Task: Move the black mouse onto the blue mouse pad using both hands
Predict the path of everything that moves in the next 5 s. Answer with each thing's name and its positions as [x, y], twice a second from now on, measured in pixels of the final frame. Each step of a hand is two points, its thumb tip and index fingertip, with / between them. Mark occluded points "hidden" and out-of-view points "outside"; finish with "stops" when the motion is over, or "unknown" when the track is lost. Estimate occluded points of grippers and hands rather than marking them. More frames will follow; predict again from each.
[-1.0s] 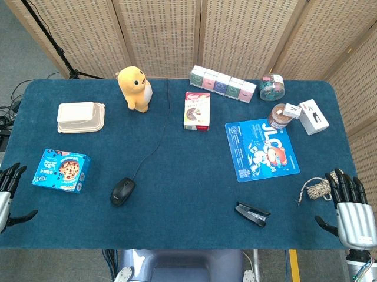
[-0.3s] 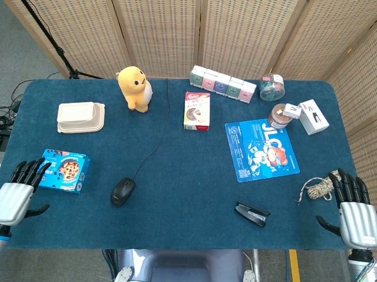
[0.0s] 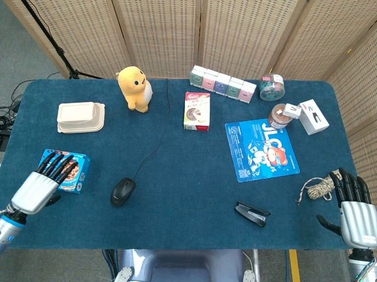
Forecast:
black wired mouse: [123, 192] [123, 192] [123, 192] [123, 191] [134, 186] [159, 173] [180, 168] [186, 169] stops
left robot hand: [60, 197]/[78, 163] [120, 198]/[132, 184] [125, 198]/[139, 191] [127, 198]/[140, 192] [136, 192]/[145, 189] [159, 180]/[167, 176] [181, 174]/[190, 168] [185, 171]/[195, 163] [141, 168]/[150, 147] [72, 176]/[75, 136] [42, 198]/[30, 153]
right robot hand: [318, 216]/[330, 172] [320, 214]/[335, 171] [322, 214]/[337, 170] [322, 213]/[338, 170] [323, 213]/[339, 170] [324, 213]/[341, 169] [324, 212]/[341, 169] [323, 213]/[339, 169] [317, 210]/[327, 166] [291, 200]/[285, 161] [243, 193]/[216, 165]

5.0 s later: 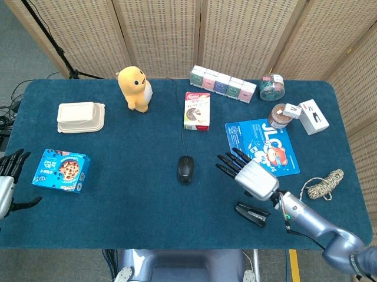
black wired mouse: [186, 170] [186, 170] [186, 170] [186, 170] [192, 166] [217, 155] [249, 146] [256, 147] stops
red and white snack box: [197, 111] [197, 111] [197, 111] [197, 111] [197, 111] [202, 111] [211, 109] stops
left robot hand: [42, 198]/[30, 153] [35, 196]/[21, 150] [37, 194]/[22, 149] [36, 194]/[22, 149] [37, 195]/[23, 149] [40, 196]/[27, 151] [43, 197]/[32, 153] [44, 198]/[33, 153] [44, 198]/[33, 153] [45, 198]/[33, 153] [41, 199]/[29, 154]
right robot hand: [243, 193]/[216, 165] [187, 182]/[174, 172] [178, 182]/[167, 177] [180, 178]/[174, 175] [186, 177]/[182, 173] [211, 168]/[207, 163] [241, 159]/[237, 155] [249, 161]/[245, 156] [252, 162]/[247, 157] [251, 162]/[242, 156] [253, 163]/[239, 153]

